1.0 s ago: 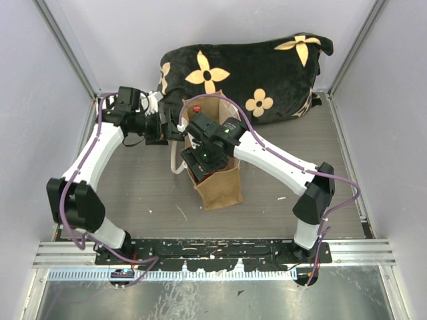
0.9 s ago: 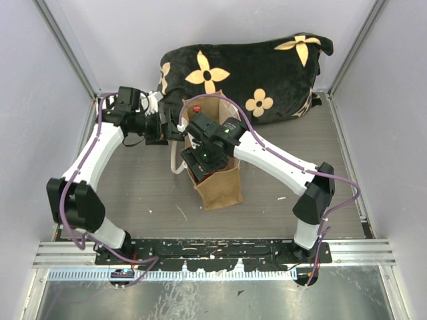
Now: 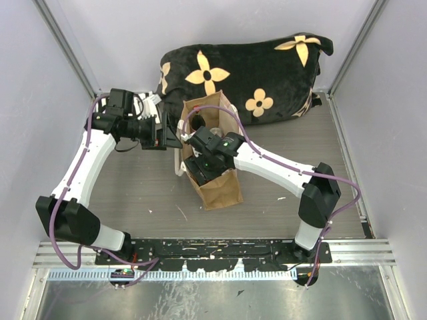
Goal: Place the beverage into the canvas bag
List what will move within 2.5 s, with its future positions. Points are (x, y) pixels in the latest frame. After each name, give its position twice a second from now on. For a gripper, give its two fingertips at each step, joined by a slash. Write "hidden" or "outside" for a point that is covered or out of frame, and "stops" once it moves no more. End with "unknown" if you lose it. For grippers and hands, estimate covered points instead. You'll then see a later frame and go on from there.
robot's left gripper: (166, 149)/(182, 146) (158, 147)/(174, 142) (153, 145)/(169, 138) (152, 145)/(169, 139) (152, 145)/(169, 139) (156, 139)/(173, 137)
robot's right gripper: (200, 184)/(215, 174) (204, 185)/(218, 174) (204, 188)/(217, 177) (203, 188)/(218, 177) (195, 172)/(215, 159) (223, 124)/(249, 120)

